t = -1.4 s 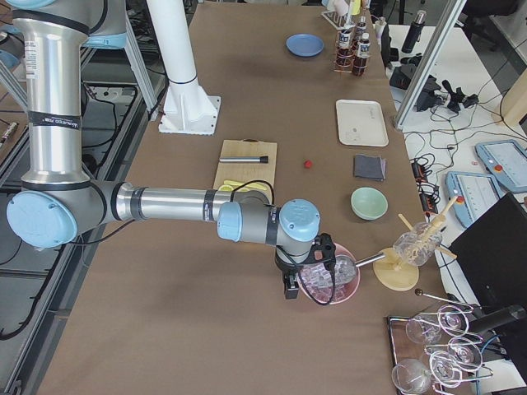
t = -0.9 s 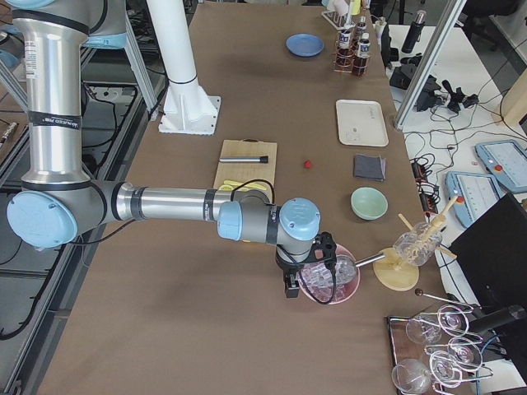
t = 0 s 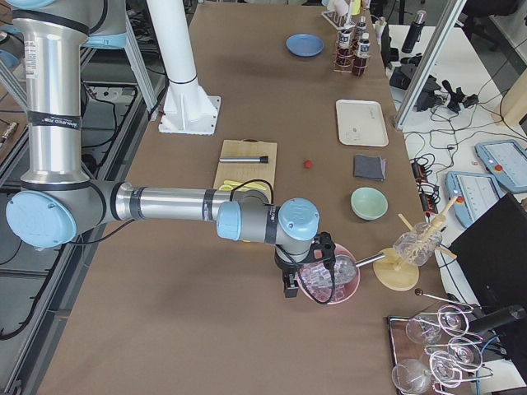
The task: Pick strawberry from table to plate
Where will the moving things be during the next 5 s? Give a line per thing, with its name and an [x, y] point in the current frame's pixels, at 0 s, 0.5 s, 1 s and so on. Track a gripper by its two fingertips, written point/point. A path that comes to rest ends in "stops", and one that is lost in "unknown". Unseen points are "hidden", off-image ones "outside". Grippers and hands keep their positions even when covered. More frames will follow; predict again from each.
robot's left gripper: outside outside outside outside outside outside outside [302, 14]/[301, 20] [307, 31]/[306, 38] [306, 34]/[305, 41] [304, 36]/[303, 41]
robot's right gripper: [284, 260]/[288, 290] [283, 260]/[287, 291] [283, 260]/[287, 290] [283, 260]/[287, 291] [283, 261]/[286, 291] [284, 261]/[287, 291] [287, 255]/[290, 285] [291, 244]/[294, 272] [291, 232]/[294, 260] stops

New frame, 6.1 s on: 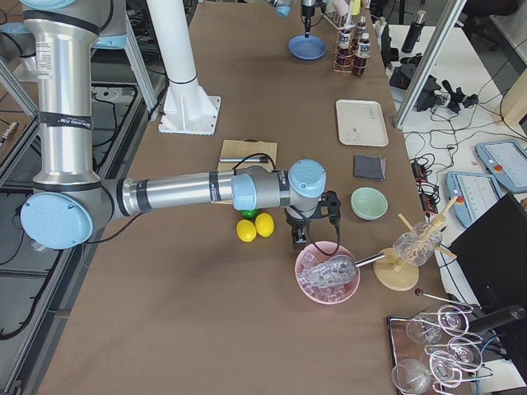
blue plate: [307, 47] [305, 59] [302, 72] [299, 84] [290, 96] [282, 108] [278, 114] stops
robot's left gripper: [304, 40]/[304, 40] [306, 41]/[306, 41] [298, 54]/[298, 54] [290, 78]/[291, 78] [278, 97]/[278, 97] [274, 101]/[274, 101] [272, 102]/[273, 103] [282, 90]/[284, 94] [298, 66]/[300, 72] [304, 53]/[304, 60] [304, 52]/[304, 59]
robot's right gripper: [292, 218]/[296, 245] [303, 179]/[303, 202] [301, 159]/[300, 179] [306, 154]/[305, 171] [310, 156]/[310, 173] [307, 157]/[307, 172] [307, 162]/[307, 168] [312, 145]/[312, 150] [301, 118]/[300, 124] [285, 114]/[284, 119] [281, 116]/[280, 121]

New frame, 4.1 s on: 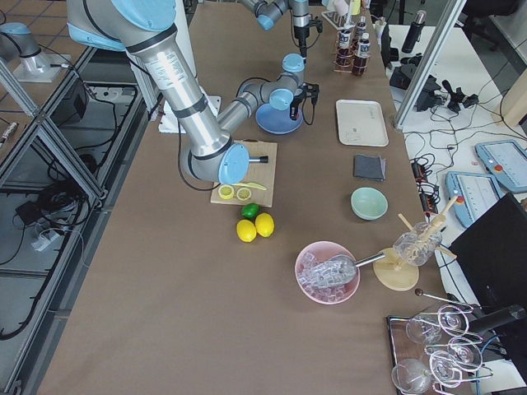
robot's left gripper: [300, 61]/[301, 67] [304, 52]/[304, 59] [304, 52]/[304, 59] [304, 51]/[305, 58] [305, 40]/[306, 46] [305, 16]/[304, 24] outside/[299, 3] outside/[294, 0] stops
robot's right gripper: [296, 115]/[295, 120] [283, 115]/[282, 120] [280, 116]/[280, 122] [286, 109]/[284, 123] [299, 114]/[297, 130] [310, 155]/[312, 175] [311, 222]/[318, 248] [305, 256]/[313, 285] [303, 259]/[310, 289] stops

